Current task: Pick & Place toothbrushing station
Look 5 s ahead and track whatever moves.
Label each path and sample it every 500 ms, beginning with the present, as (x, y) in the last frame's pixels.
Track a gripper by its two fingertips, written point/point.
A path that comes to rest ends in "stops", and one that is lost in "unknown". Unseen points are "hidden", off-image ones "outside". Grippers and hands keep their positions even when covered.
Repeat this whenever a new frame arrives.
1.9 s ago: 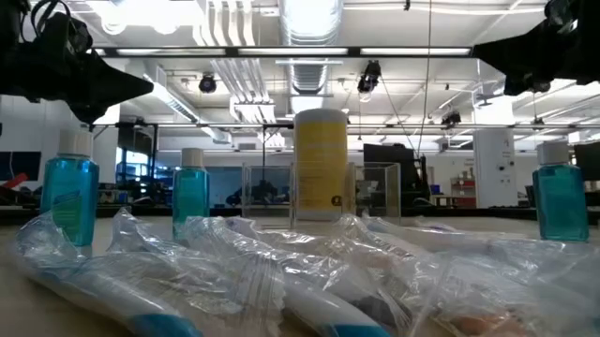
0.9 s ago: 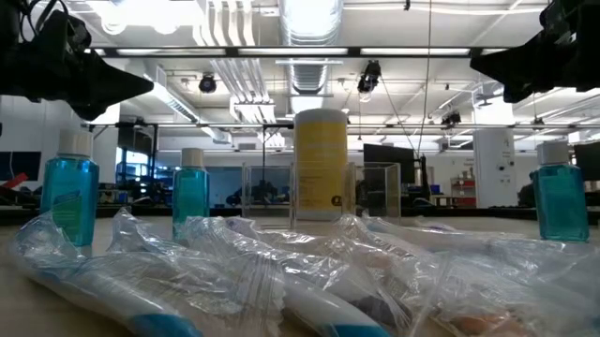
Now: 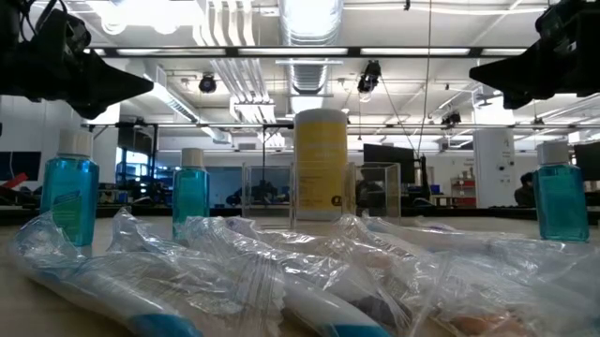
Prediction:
robot's left gripper: (148, 90)/(148, 90) (136, 81)/(135, 80) (137, 81)/(136, 80) (142, 47)/(142, 47) (180, 14)/(180, 13) (211, 50)/(211, 49) (195, 102)/(190, 93) (198, 132)/(191, 130) (203, 151)/(192, 151) (198, 161)/(188, 162) (203, 158)/(194, 159)
robot's right gripper: (469, 74)/(469, 74) (481, 48)/(481, 48) (481, 48)/(481, 48) (481, 48)/(481, 48) (481, 55)/(480, 55) (480, 63)/(480, 63) (480, 62)/(480, 62) (480, 68)/(480, 68) stops

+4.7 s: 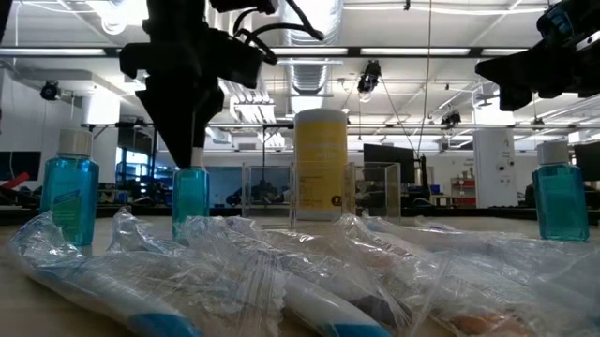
small blue mouthwash bottle: (191, 193) (191, 193) (191, 193) (191, 193) (191, 193) (189, 141) (181, 78) (168, 79) (174, 82) (256, 97) (306, 119)
robot's left gripper: (200, 162)/(190, 164) (204, 158)/(198, 159) (203, 159)/(197, 159) (202, 159)/(196, 159) (198, 163)/(193, 163) (201, 91)/(197, 85) (152, 68)/(145, 59) (130, 112)/(123, 102) (156, 50)/(151, 39) (262, 46)/(262, 38) (304, 110)/(304, 106)

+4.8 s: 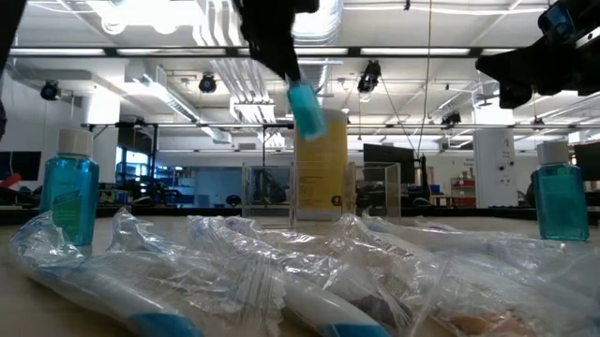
small blue mouthwash bottle: (305, 106) (307, 138) (310, 170) (311, 190) (310, 192) (313, 191) (316, 191) stops
robot's left gripper: (292, 92)/(292, 87) (301, 135)/(301, 132) (305, 160)/(305, 159) (305, 165)/(304, 164) (307, 163)/(307, 161) (316, 147)/(316, 142) (311, 141)/(312, 140) (321, 134)/(318, 130) (343, 129)/(339, 125) (339, 131)/(336, 129) (341, 132)/(325, 133)

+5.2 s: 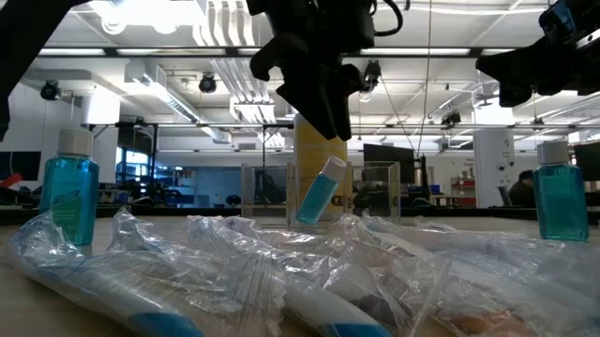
robot's left gripper: (340, 135)/(326, 135) (340, 150)/(325, 149) (337, 161)/(322, 161) (334, 165)/(321, 165) (332, 168)/(324, 169) (328, 170)/(324, 170) (334, 154)/(330, 154) (311, 155)/(305, 156) (308, 151)/(302, 151) (305, 72)/(304, 70) (250, 82)/(250, 82)
robot's right gripper: (476, 65)/(476, 65) (476, 65)/(476, 65) (476, 65)/(476, 65) (476, 65)/(476, 65) (476, 65)/(476, 65) (476, 65)/(476, 65) (476, 65)/(476, 65) (476, 65)/(476, 65) (476, 65)/(476, 65) (476, 67)/(476, 67) (463, 84)/(463, 84)

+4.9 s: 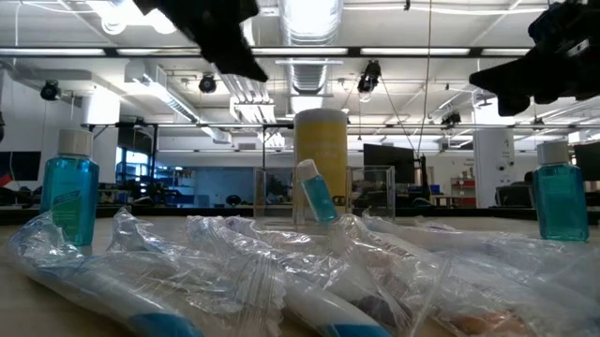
robot's left gripper: (259, 75)/(259, 75) (234, 104)/(234, 104) (231, 109)/(231, 109) (231, 110)/(230, 109) (232, 108)/(232, 107) (245, 101)/(245, 100) (276, 118)/(276, 118) (295, 129)/(295, 128) (308, 144)/(308, 144) (310, 154)/(310, 154) (323, 148)/(323, 148)
robot's right gripper: (469, 81)/(469, 81) (421, 99)/(421, 100) (386, 131)/(383, 132) (373, 155)/(370, 153) (375, 177)/(372, 174) (371, 179)/(370, 178) (371, 179)/(371, 179) (374, 181)/(374, 181) (375, 181)/(375, 181) (373, 176)/(373, 176) (374, 174)/(374, 174)

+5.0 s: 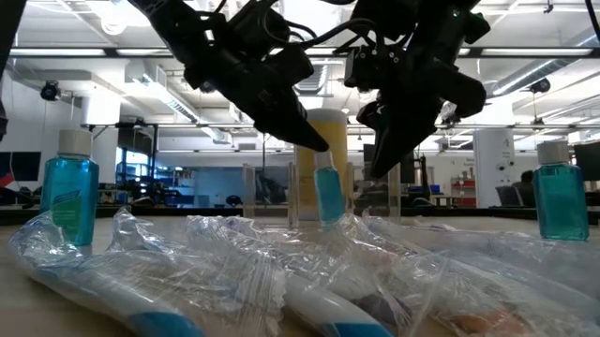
robot's left gripper: (323, 148)/(323, 148) (330, 152)/(330, 152) (330, 149)/(330, 149) (330, 142)/(329, 142) (336, 132)/(336, 131) (316, 84)/(316, 83) (279, 46)/(277, 45) (270, 54)/(269, 52) (227, 34)/(226, 33) (163, 60)/(163, 60) (163, 50)/(163, 50)
robot's right gripper: (374, 174)/(374, 174) (375, 175)/(375, 175) (374, 178)/(374, 178) (374, 177)/(374, 177) (374, 177)/(374, 177) (374, 178)/(374, 178) (376, 178)/(373, 178) (368, 161)/(362, 162) (372, 110)/(366, 116) (390, 110)/(389, 111) (388, 171)/(387, 171)

